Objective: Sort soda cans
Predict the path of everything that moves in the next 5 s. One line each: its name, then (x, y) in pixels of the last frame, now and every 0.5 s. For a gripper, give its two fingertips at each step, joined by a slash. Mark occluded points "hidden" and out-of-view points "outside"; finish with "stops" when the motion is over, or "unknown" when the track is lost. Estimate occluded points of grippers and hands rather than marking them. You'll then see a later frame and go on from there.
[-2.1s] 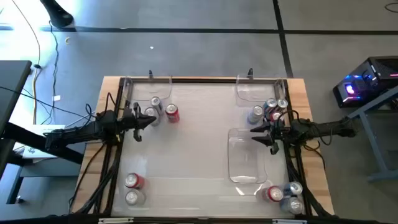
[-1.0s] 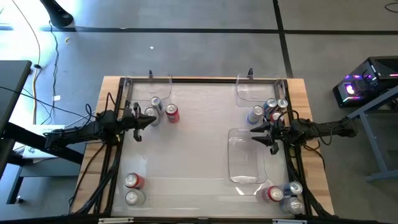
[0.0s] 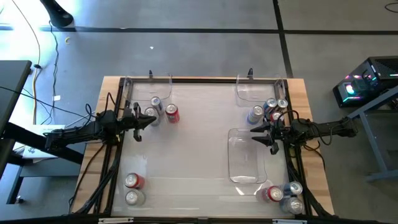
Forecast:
red soda can: (272, 194) (272, 194) (272, 194) (272, 194) (272, 194) (272, 194) (272, 194) (272, 194) hidden hidden (259, 180)
robot's right gripper: (251, 137)/(250, 131) (251, 137)/(250, 130) (271, 129)/(268, 121) (290, 115)/(287, 107) (266, 133)/(265, 126) (271, 168)/(269, 158) (273, 191)/(272, 179) (276, 200)/(276, 182) (274, 200)/(276, 183) (275, 199)/(275, 186) (265, 193)/(262, 178)

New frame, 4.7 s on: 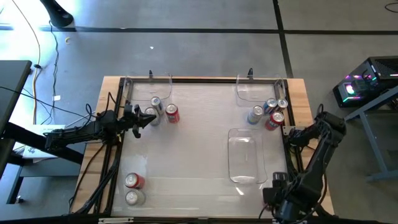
red soda can: (271, 194) (251, 171) hidden hidden hidden hidden hidden hidden hidden hidden hidden
robot's right gripper: (276, 208)/(275, 193) (257, 177)/(254, 163) (260, 172)/(255, 159) (260, 177)/(255, 165) (259, 177)/(255, 165) (262, 176)/(259, 163) (263, 177)/(260, 164) (264, 178)/(262, 164) (265, 180)/(263, 163) (264, 176)/(261, 158) (259, 161)/(261, 143)

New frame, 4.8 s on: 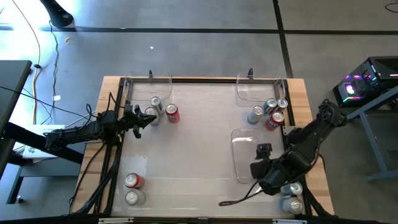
red soda can: (274, 121) (274, 121) (274, 121) (274, 121) (274, 121) (274, 121) (272, 121) (264, 125) (245, 151) (246, 167) hidden
robot's right gripper: (258, 177)/(256, 159) (261, 139)/(268, 123) (271, 125)/(284, 114) (272, 121)/(284, 112) (270, 125)/(280, 117) (271, 123)/(279, 116) (276, 128)/(285, 120) (266, 124)/(273, 115) (249, 161)/(251, 148) (249, 173)/(251, 160) (249, 178)/(249, 165)

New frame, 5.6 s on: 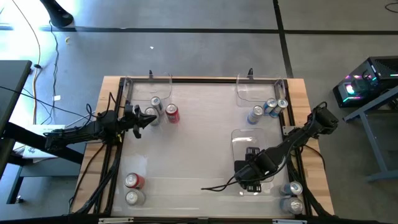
robot's left gripper: (156, 117)/(156, 117) (156, 117)/(156, 117) (156, 117)/(156, 117) (156, 117)/(156, 117) (156, 117)/(156, 117) (156, 114)/(156, 114) (133, 109)/(133, 109) (182, 106)/(182, 106) (181, 105)/(183, 112) (173, 104)/(176, 115) (172, 102)/(176, 113)
robot's right gripper: (248, 179)/(248, 165) (248, 179)/(248, 165) (248, 180)/(247, 165) (249, 177)/(248, 161) (249, 151)/(250, 133) (240, 164)/(241, 147) (239, 173)/(239, 154) (241, 172)/(241, 153) (239, 175)/(239, 156) stops

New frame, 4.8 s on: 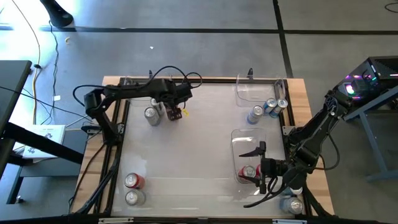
red soda can: (172, 113) (172, 113) (170, 111) (170, 111) (170, 111) (169, 111) (168, 112) (178, 123) (198, 143) (208, 150) (210, 151)
robot's left gripper: (172, 100)/(175, 112) (175, 105)/(178, 116) (169, 100)/(173, 110) (170, 99)/(174, 110) (168, 97)/(173, 108) (167, 101)/(172, 111) (167, 105)/(172, 115) (177, 114)/(182, 123) (195, 134)/(199, 144) (208, 139)/(210, 150) (212, 139)/(215, 150)

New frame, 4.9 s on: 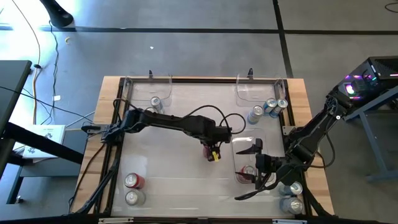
red soda can: (210, 151) (210, 151) (210, 151) (210, 151) (210, 151) (210, 151) (211, 150) (229, 147) (259, 144) (259, 151) (259, 152)
robot's left gripper: (212, 139)/(215, 150) (211, 140)/(214, 153) (201, 133)/(204, 147) (199, 137)/(200, 151) (205, 148)/(205, 162) (206, 149)/(206, 163) stops
robot's right gripper: (235, 172)/(236, 154) (235, 172)/(236, 154) (226, 168)/(228, 152) (211, 160)/(215, 145) (207, 152)/(212, 139) (210, 150)/(215, 137) (209, 151)/(214, 140) (222, 149)/(224, 136) (255, 146)/(258, 134) (255, 153)/(259, 142) (255, 156)/(259, 144)

